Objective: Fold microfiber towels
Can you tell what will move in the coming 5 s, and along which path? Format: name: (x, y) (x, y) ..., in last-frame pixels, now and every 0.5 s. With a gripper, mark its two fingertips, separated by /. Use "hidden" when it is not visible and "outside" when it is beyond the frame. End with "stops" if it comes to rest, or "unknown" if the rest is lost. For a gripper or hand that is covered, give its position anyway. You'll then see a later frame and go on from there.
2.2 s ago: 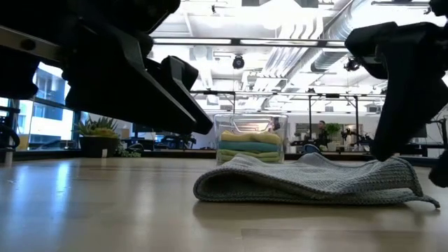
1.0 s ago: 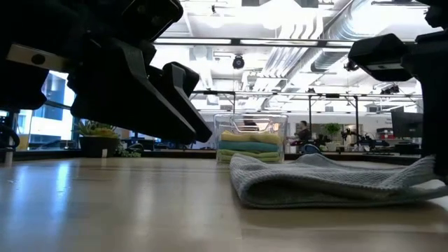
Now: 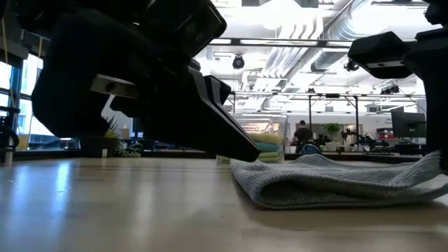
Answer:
gray microfiber towel: (336, 182) (338, 182) (344, 182) (349, 185) (343, 184) (340, 183) (342, 184) (340, 175) (332, 151) (330, 144) (332, 144)
robot's left gripper: (256, 153)/(256, 153) (262, 161)/(262, 161) (264, 186)/(264, 186) (261, 183)/(261, 184) (228, 124)/(213, 127) (255, 142)/(232, 167) (267, 176)/(252, 200) (267, 162)/(267, 163) (282, 88)/(282, 88) (286, 79)/(286, 79) (290, 77)/(290, 77)
robot's right gripper: (440, 168)/(440, 167) (442, 168)/(441, 168) outside outside outside/(414, 133) (435, 118)/(384, 112) (431, 116)/(382, 110) (427, 107)/(387, 109) (417, 105)/(370, 112) (395, 164)/(362, 144) (403, 188)/(377, 159)

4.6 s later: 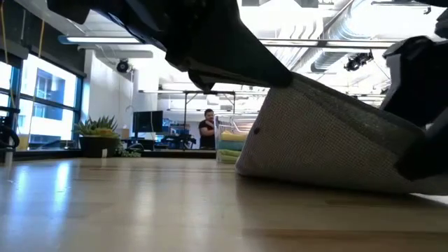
gray microfiber towel: (330, 144) (332, 144) (315, 124) (297, 103) (278, 98) (260, 113) (255, 119) (255, 122) (262, 133) (269, 143) (275, 149)
robot's left gripper: (287, 79)/(287, 79) (290, 76)/(290, 76) (280, 90)/(280, 90) (235, 56)/(235, 56) (210, 18)/(210, 18) (215, 36)/(215, 36) (214, 51)/(214, 51) (214, 52)/(214, 52) (215, 83)/(215, 83) (226, 115)/(226, 115) (227, 120)/(227, 120)
robot's right gripper: (401, 175)/(366, 150) (402, 194)/(379, 166) (407, 185)/(402, 179) (401, 109)/(397, 107) (396, 54)/(390, 54) (416, 104)/(394, 107) (320, 54)/(320, 89) (293, 90)/(297, 95) (302, 83)/(302, 83) (303, 120)/(303, 120) (298, 122)/(298, 122)

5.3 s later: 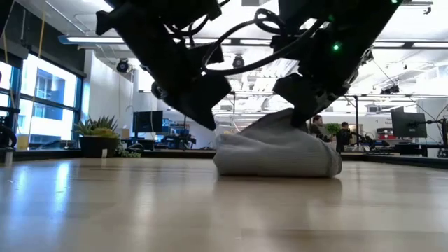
gray microfiber towel: (279, 149) (281, 152) (281, 161) (281, 163) (281, 163) (282, 163) (283, 162) (287, 162) stops
robot's left gripper: (211, 123)/(215, 124) (177, 130)/(180, 133) (157, 132)/(157, 132) (178, 111)/(178, 111) (227, 130)/(234, 122) (232, 160)/(245, 153) (244, 151)/(249, 148) (253, 138)/(253, 137) (253, 147)/(254, 146) (235, 144)/(245, 137) (229, 156)/(240, 148)
robot's right gripper: (294, 124)/(294, 124) (294, 127)/(294, 126) (291, 132)/(298, 126) (302, 113)/(303, 113) (303, 116)/(303, 117) (303, 116)/(303, 117) (303, 116)/(303, 116) (304, 118)/(304, 118) (305, 120)/(305, 120) stops

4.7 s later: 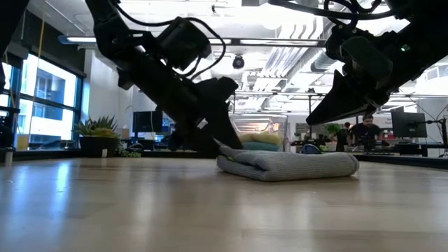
gray microfiber towel: (288, 165) (288, 165) (276, 139) (251, 99) (240, 86) (237, 85) (211, 71) (173, 43) (175, 70) (201, 123) (218, 149)
robot's left gripper: (228, 155)/(240, 147) (232, 155)/(238, 150) (246, 98)/(246, 98) outside outside outside outside outside outside (190, 41)/(190, 41) (181, 88)/(183, 87)
robot's right gripper: (307, 123)/(307, 123) (307, 123)/(307, 123) (308, 115)/(308, 116) (329, 64)/(327, 76) (353, 41)/(341, 59) outside/(331, 10) outside/(302, 10) outside outside (257, 49)/(257, 49) (278, 108)/(278, 108)

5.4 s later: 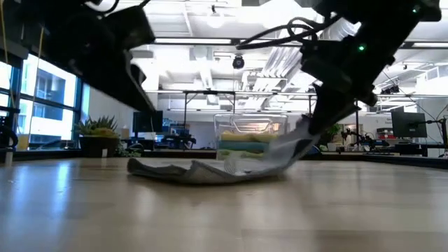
gray microfiber towel: (227, 167) (234, 170) (231, 178) (304, 186) (302, 186) (304, 184) (307, 178) (315, 165) (324, 167) (336, 182) (339, 172)
robot's left gripper: (156, 112)/(151, 109) (143, 158)/(142, 158) (149, 179)/(149, 179) (162, 155)/(162, 155) (162, 136)/(144, 133) (167, 138)/(145, 133) (164, 138)/(142, 133) (171, 137)/(152, 133) (172, 137)/(153, 134) (170, 138)/(150, 134) (218, 128)/(213, 126)
robot's right gripper: (309, 132)/(309, 132) (323, 90)/(327, 97) (346, 80)/(345, 84) (386, 58)/(369, 76) outside/(402, 140) (418, 199)/(387, 182) (372, 146)/(371, 146) (359, 84)/(359, 84) (412, 81)/(412, 81) outside outside

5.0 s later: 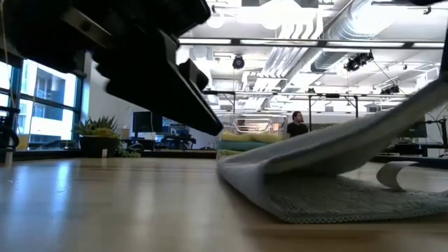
gray microfiber towel: (339, 172) (357, 195) stops
robot's left gripper: (218, 128)/(213, 126) (219, 127)/(218, 127) (232, 111)/(232, 111) (238, 115)/(238, 115) (226, 112)/(226, 112) (226, 114)/(226, 114) (226, 114)/(226, 114) (225, 115)/(225, 115) (225, 117)/(225, 117) (225, 118)/(225, 118) (220, 115)/(220, 115)
robot's right gripper: outside outside (436, 94)/(415, 98) (325, 122)/(329, 128) (306, 137)/(318, 144) (301, 164)/(309, 167) (301, 163)/(302, 163) (301, 162)/(306, 165) (303, 161)/(308, 163) (304, 161)/(304, 161) (312, 126)/(315, 129)

